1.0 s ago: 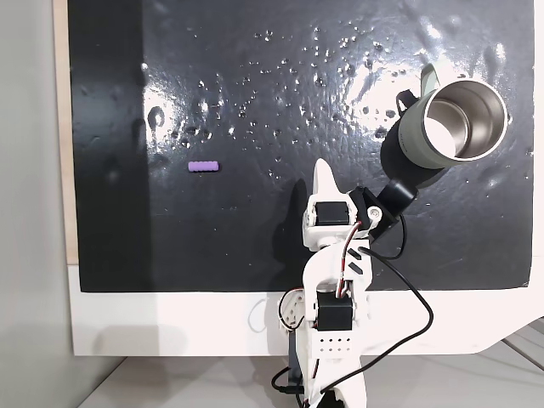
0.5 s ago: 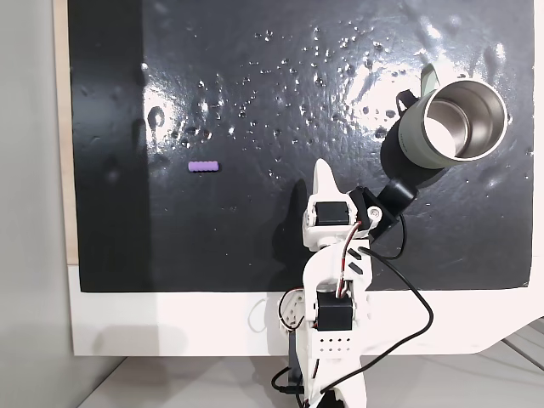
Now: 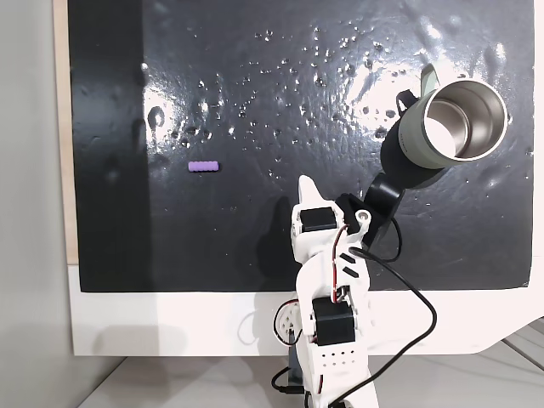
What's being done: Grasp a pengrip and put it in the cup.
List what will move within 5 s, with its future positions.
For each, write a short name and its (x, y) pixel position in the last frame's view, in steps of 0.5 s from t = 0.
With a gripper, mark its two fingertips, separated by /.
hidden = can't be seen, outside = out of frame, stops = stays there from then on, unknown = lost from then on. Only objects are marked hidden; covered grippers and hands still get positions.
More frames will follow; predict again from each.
purple pen grip: (203, 167) (203, 167) (203, 167) hidden hidden hidden hidden hidden hidden (348, 147) (425, 145)
gripper: (304, 171)/(304, 171) (261, 177)/(286, 176) (213, 163)/(256, 165) (199, 165)/(237, 166) (202, 174)/(236, 175) (203, 171)/(233, 172) (207, 168)/(209, 168) (178, 161)/(180, 161) (199, 148)/(200, 147) (334, 133)/(336, 133) (444, 137)/(446, 137)

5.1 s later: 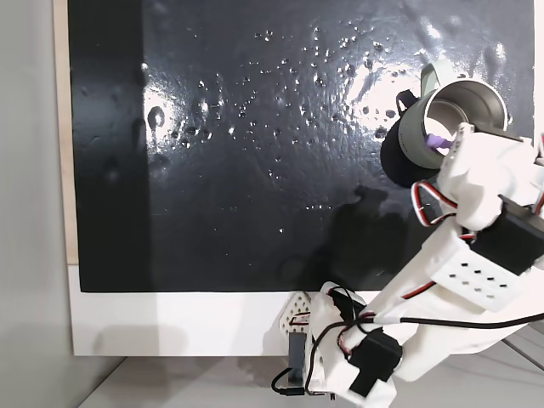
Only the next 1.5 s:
purple pen grip: (445, 145) (486, 123) (463, 124) (435, 127)
gripper: (464, 128)/(465, 129) (505, 113)/(507, 113) (503, 113)/outside (503, 113)/outside

